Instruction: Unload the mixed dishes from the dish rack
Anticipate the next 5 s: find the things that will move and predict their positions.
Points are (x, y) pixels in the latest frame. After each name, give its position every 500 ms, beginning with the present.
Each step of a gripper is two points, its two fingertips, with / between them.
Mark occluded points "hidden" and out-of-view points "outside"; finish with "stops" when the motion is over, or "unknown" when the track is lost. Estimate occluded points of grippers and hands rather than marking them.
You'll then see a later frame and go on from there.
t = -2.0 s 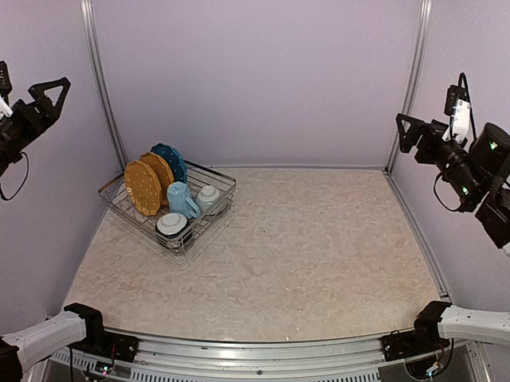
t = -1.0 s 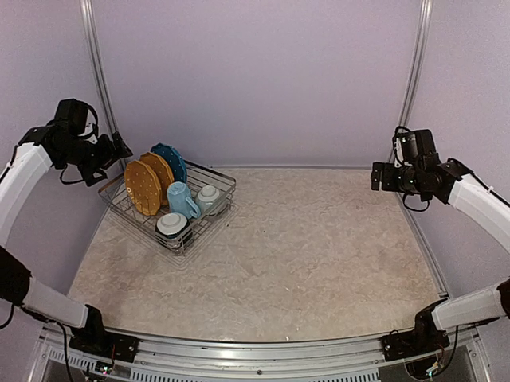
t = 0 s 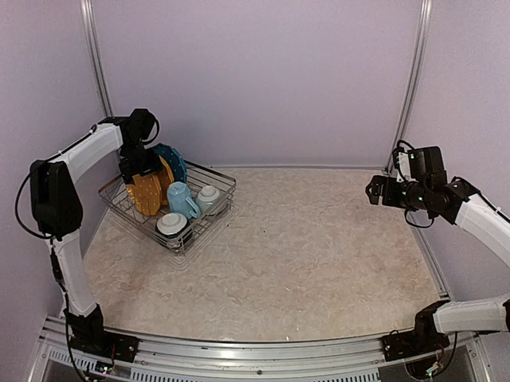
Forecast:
robot's left gripper: (135, 182)/(156, 174) (139, 176)/(155, 170) (144, 175)/(153, 171) (142, 175)/(150, 172) (142, 170)/(149, 167) (141, 153)/(147, 150) (141, 140)/(151, 136) (122, 170)/(143, 160) (130, 171)/(148, 163) (135, 179)/(149, 173) (140, 177)/(148, 174)
robot's right gripper: (367, 189)/(396, 194) (365, 188)/(394, 193) (365, 191)/(393, 197) (364, 193)/(393, 199) (365, 193)/(393, 199) (362, 194)/(390, 199) (345, 201)/(373, 203) stops

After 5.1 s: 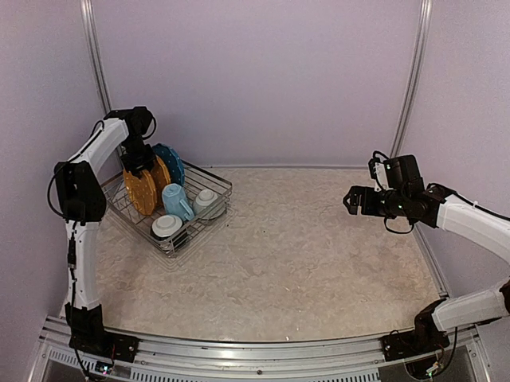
orange dotted plate: (140, 188) (139, 185) (139, 179) (136, 175) (139, 174) (168, 170) (205, 181) (222, 185) (227, 189) (239, 193) (273, 203)
robot's left gripper: (140, 177)/(148, 174) (143, 174)/(150, 171) (139, 166)/(145, 163) (136, 153)/(139, 151) (137, 151)/(141, 148) (161, 148)/(164, 143) (198, 160)/(201, 155) (215, 170)/(217, 165) (220, 172)/(222, 167) (223, 180)/(233, 156) (211, 164)/(229, 137)
robot's right gripper: (344, 200)/(372, 204) (344, 200)/(372, 204) (345, 201)/(373, 205) (345, 201)/(373, 204) (339, 207)/(367, 209) (296, 195)/(326, 191) (239, 203)/(267, 185) (229, 201)/(254, 181) (234, 193)/(248, 181) (248, 196)/(253, 192) (283, 189)/(289, 187)

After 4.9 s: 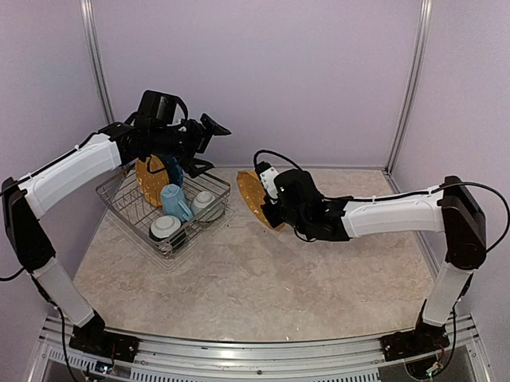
orange dotted plate: (261, 200) (312, 212) (337, 220) (340, 224) stops
robot's left gripper: (213, 165)/(230, 134) (195, 177)/(219, 161) (178, 185)/(203, 173) (165, 186)/(192, 173) (130, 186)/(155, 168) (132, 166)/(158, 152) (142, 165)/(164, 159) (149, 170)/(164, 167) (154, 171)/(165, 169) stops
robot's right gripper: (268, 197)/(273, 193) (322, 209)/(327, 210) (350, 219)/(353, 221) (350, 222)/(357, 227) (351, 222)/(369, 232) (359, 222)/(383, 229) (365, 215)/(391, 221) stops

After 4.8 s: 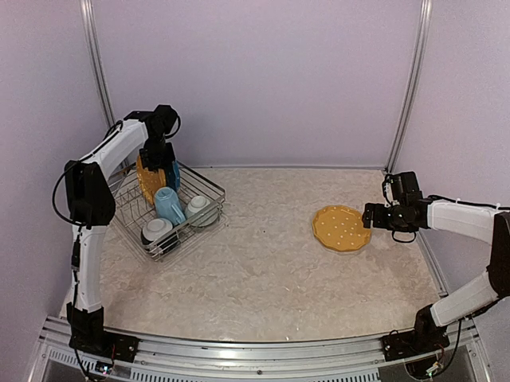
orange dotted plate: (151, 177) (154, 170) (147, 163) (158, 163) (192, 172) (243, 176) (266, 177) (269, 183) (269, 189) (285, 186) (320, 194)
robot's left gripper: (156, 170)/(163, 169) (159, 164)/(165, 164) (157, 156)/(162, 156) (163, 157)/(168, 158) (203, 168)/(208, 171) (243, 184)/(247, 189) (263, 192)/(266, 197) (269, 196)/(271, 201) (262, 204)/(264, 210) (250, 180)/(268, 207) (202, 160)/(231, 163)
robot's right gripper: (363, 218)/(390, 222) (362, 218)/(389, 221) (363, 217)/(390, 220) (362, 217)/(389, 221) (354, 206)/(380, 212) (320, 171)/(337, 185) (306, 156)/(319, 175) (278, 164)/(290, 181) (282, 187)/(284, 192) (292, 181)/(294, 185) (328, 185)/(330, 189)

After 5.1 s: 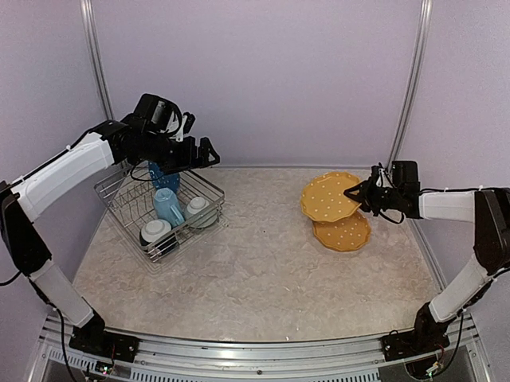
orange dotted plate: (331, 197) (350, 215) (346, 222) (343, 221) (342, 221) (339, 223) stops
robot's left gripper: (190, 166)/(218, 160) (170, 159)/(196, 144) (165, 165)/(192, 155) (153, 167)/(181, 159) (152, 168)/(180, 160) (152, 172)/(180, 163) (148, 175)/(176, 165) (138, 168)/(166, 157) (153, 155)/(175, 146) (154, 161)/(174, 154) (157, 166)/(178, 160)
robot's right gripper: (345, 192)/(347, 196) (365, 210)/(367, 214) (360, 217)/(363, 220) (356, 216)/(358, 220) (356, 217)/(358, 221) (351, 219)/(359, 226) (355, 218)/(370, 227) (356, 216)/(373, 224) (359, 213)/(377, 220) (362, 210)/(380, 218) (363, 209)/(381, 216)

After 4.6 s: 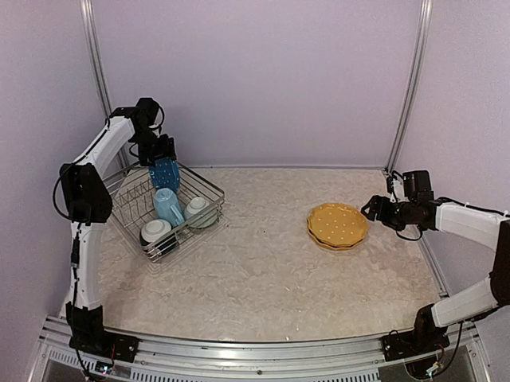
blue dotted plate: (164, 171) (164, 171) (164, 171) (162, 167) (164, 156) (179, 157) (220, 169) (269, 178) (287, 182) stops
light blue mug: (168, 207) (168, 207) (165, 207) (157, 206) (157, 206) (157, 206) (157, 206) (157, 206) hidden hidden (157, 206)
dark and white bowl: (158, 236) (158, 236) (152, 235) (139, 232) stops
pale green bowl: (201, 213) (201, 213) (197, 214) (189, 216) (189, 216) (189, 216) (189, 216) (189, 216) (189, 216) (189, 216) hidden
robot's left gripper: (156, 165)/(176, 159) (159, 169)/(179, 164) (166, 167)/(174, 165) (167, 164)/(170, 162) (167, 152)/(171, 151) (175, 151)/(179, 151) (227, 174)/(231, 177) (266, 206)/(268, 211) (270, 207)/(272, 211) stops
robot's right gripper: (362, 210)/(380, 218) (363, 209)/(381, 216) (363, 209)/(381, 216) (363, 210)/(381, 217) (363, 209)/(381, 217) (363, 207)/(382, 215) (341, 187)/(358, 196) (322, 166)/(335, 180) (309, 161)/(320, 177) (297, 168)/(307, 182) (297, 183)/(299, 188)

